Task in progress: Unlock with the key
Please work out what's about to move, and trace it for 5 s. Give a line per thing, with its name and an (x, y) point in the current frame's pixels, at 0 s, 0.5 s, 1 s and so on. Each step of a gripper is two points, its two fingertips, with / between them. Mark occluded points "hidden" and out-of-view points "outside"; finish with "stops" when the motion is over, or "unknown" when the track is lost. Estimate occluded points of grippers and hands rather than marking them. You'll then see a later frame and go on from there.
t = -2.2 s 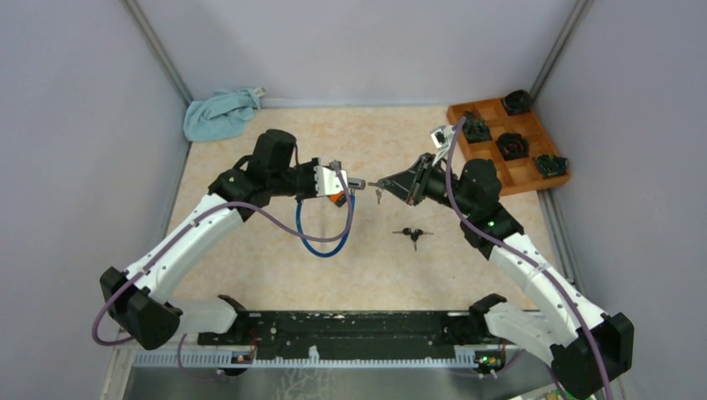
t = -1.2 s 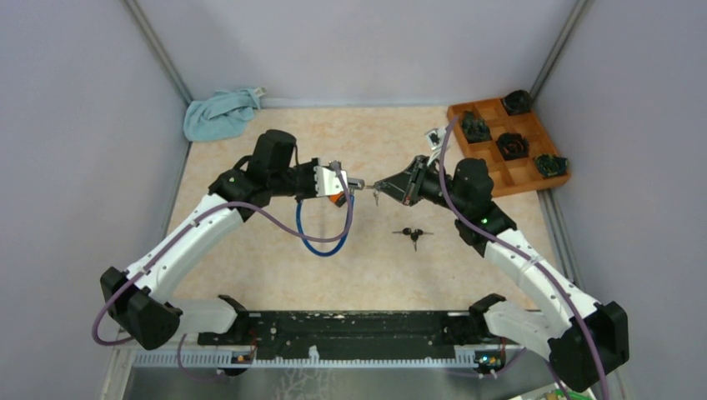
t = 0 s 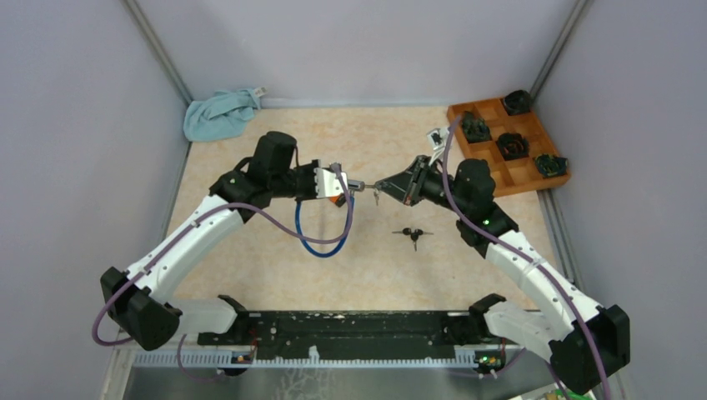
small silver keys: (374, 192) (373, 190) (373, 194) (373, 195) (374, 194) (374, 193) (373, 192) (372, 193) (362, 194) (354, 192) (358, 190)
robot's left gripper: (330, 183)/(330, 183) (329, 183)/(329, 183) (329, 183)/(329, 183) (329, 183)/(329, 183) (329, 181)/(329, 181) (329, 180)/(329, 180) (329, 180)/(329, 180) (329, 180)/(329, 180) (325, 181)/(325, 181) (315, 185)/(315, 185) (323, 179)/(323, 179)
robot's right gripper: (376, 183)/(376, 183) (375, 180)/(375, 180) (374, 182)/(374, 182) (374, 187)/(374, 187) (377, 187)/(377, 187) (376, 184)/(376, 184) (375, 182)/(375, 182) (374, 183)/(374, 183) (364, 186)/(364, 186) (350, 185)/(350, 185) (352, 184)/(360, 184)

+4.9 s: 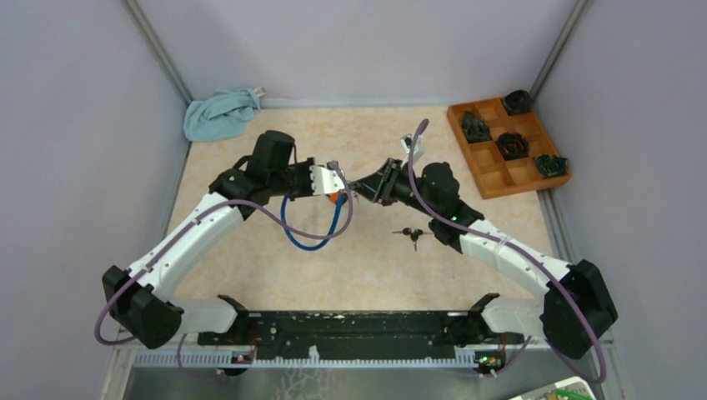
blue cable lock: (315, 212) (327, 211) (327, 213) (327, 213) (326, 214) (325, 216) (324, 217) (332, 227) (329, 230) stops
small silver keys: (355, 191) (366, 188) hidden hidden hidden hidden hidden hidden hidden (363, 207) (362, 206)
robot's left gripper: (320, 180)/(320, 180) (329, 179)/(329, 179) (330, 181)/(330, 181) (330, 181)/(330, 181) (328, 185)/(328, 185) (328, 185)/(328, 185) (328, 170)/(331, 195) (340, 190)/(337, 215) (344, 207)/(342, 215) stops
robot's right gripper: (349, 184)/(354, 184) (355, 192)/(369, 191) (351, 180)/(361, 178) (352, 183)/(356, 182) (349, 187)/(354, 186) (346, 188)/(352, 187) (349, 188)/(352, 187) (353, 198)/(356, 195) (346, 202)/(348, 198) (351, 196)/(358, 186) (362, 192)/(365, 186)

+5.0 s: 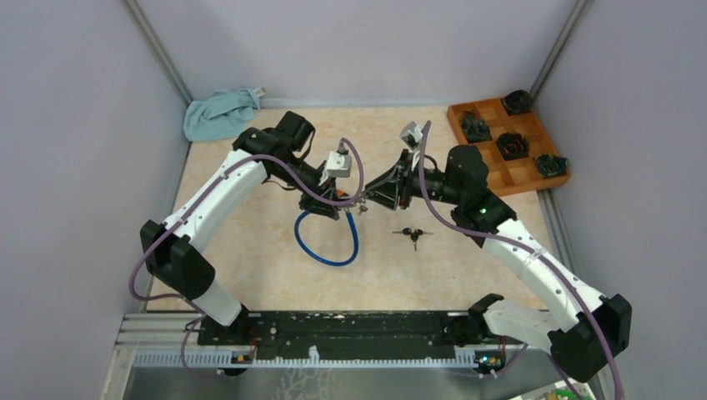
blue cable lock: (327, 231) (327, 230) (325, 229) (328, 204) (345, 205) (342, 207) (332, 203) (310, 210) stops
small silver keys: (362, 206) (362, 204) (360, 205) hidden hidden hidden (307, 161) hidden hidden hidden hidden
black-headed keys: (413, 234) (413, 234) (413, 234) (413, 234) (423, 234) stops
robot's left gripper: (341, 211)/(339, 217) (340, 211)/(339, 217) (340, 210)/(338, 217) (335, 190)/(334, 199) (332, 178)/(332, 187) (327, 179)/(328, 187) (286, 167)/(289, 175) (232, 182)/(232, 182) (247, 184)/(248, 186) (315, 172)/(321, 196) (341, 184)/(335, 209)
robot's right gripper: (361, 192)/(365, 186) (359, 196)/(362, 191) (355, 197)/(355, 197) (352, 187)/(352, 187) (351, 179)/(351, 179) (359, 173)/(369, 181) (390, 165)/(408, 174) (389, 172)/(410, 180) (382, 181)/(404, 188) (392, 187)/(420, 194) (422, 211)/(447, 222)

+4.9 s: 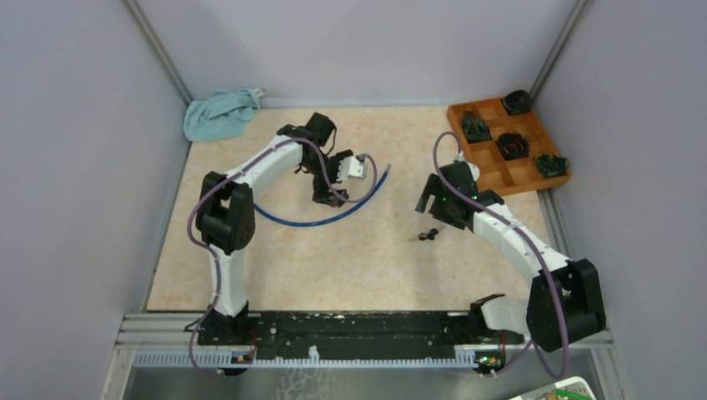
robot's left gripper: (340, 180)/(335, 206) (346, 195)/(336, 216) (341, 186)/(325, 208) (344, 188)/(329, 205) (348, 193)/(340, 203) (346, 152)/(345, 166) (356, 164)/(358, 178) (370, 177)/(366, 193) (348, 227)/(342, 239) (352, 225)/(345, 237) (358, 234)/(349, 246)
robot's right gripper: (419, 208)/(445, 219) (429, 219)/(449, 230) (429, 216)/(448, 228) (427, 216)/(444, 226) (426, 217)/(442, 226) (425, 211)/(440, 220) (420, 205)/(435, 213) (418, 205)/(433, 212) (394, 216)/(408, 210) (364, 240)/(368, 215) (359, 254)/(355, 231)

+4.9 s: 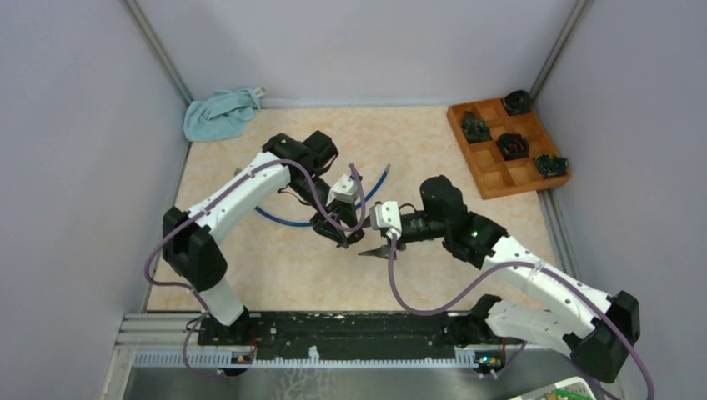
black-headed keys: hidden hidden hidden hidden hidden hidden (428, 234) (428, 234) (428, 234) (424, 234) (415, 212)
robot's left gripper: (358, 233)/(349, 245) (358, 236)/(349, 248) (357, 239)/(349, 250) (353, 188)/(345, 219) (329, 153)/(332, 189) (310, 135)/(325, 168) (294, 109)/(317, 137) (282, 149)/(302, 172) (287, 154)/(307, 178) (296, 149)/(313, 172) (314, 168)/(326, 192)
robot's right gripper: (358, 252)/(355, 229) (356, 251)/(353, 229) (348, 243)/(348, 238) (359, 241)/(361, 234) (350, 234)/(354, 233) (353, 228)/(377, 226) (378, 197)/(410, 201) (423, 220)/(445, 230) (431, 221)/(445, 231) (430, 225)/(434, 228) (419, 207)/(419, 207)

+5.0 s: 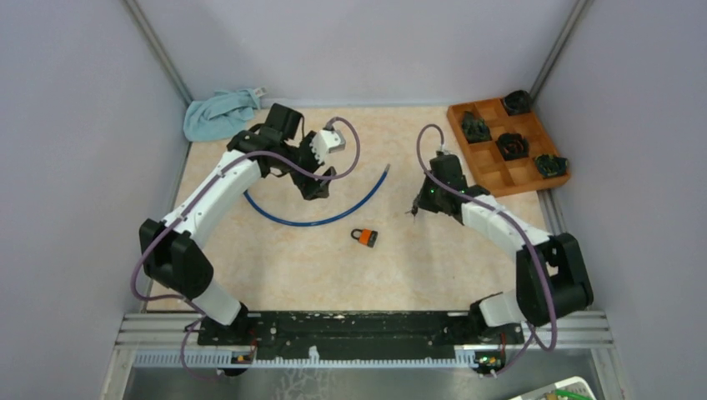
black-headed keys: (414, 210) (374, 206) (352, 216) (349, 229) (351, 230) (352, 228) stops
robot's left gripper: (316, 171)/(328, 195) (335, 182)/(335, 202) (343, 199)/(339, 212) (343, 212)/(342, 215) (341, 215)/(340, 218) (339, 225)/(339, 225) (337, 219)/(337, 219) stops
robot's right gripper: (415, 202)/(416, 202) (368, 195)/(369, 195) (344, 212)/(344, 212) (342, 217)/(342, 217) (343, 217)/(343, 217) (339, 217)/(350, 200) (349, 187)/(356, 181) (351, 210)/(349, 211) (351, 205)/(348, 206) (345, 212)/(342, 212) (349, 220)/(348, 220)

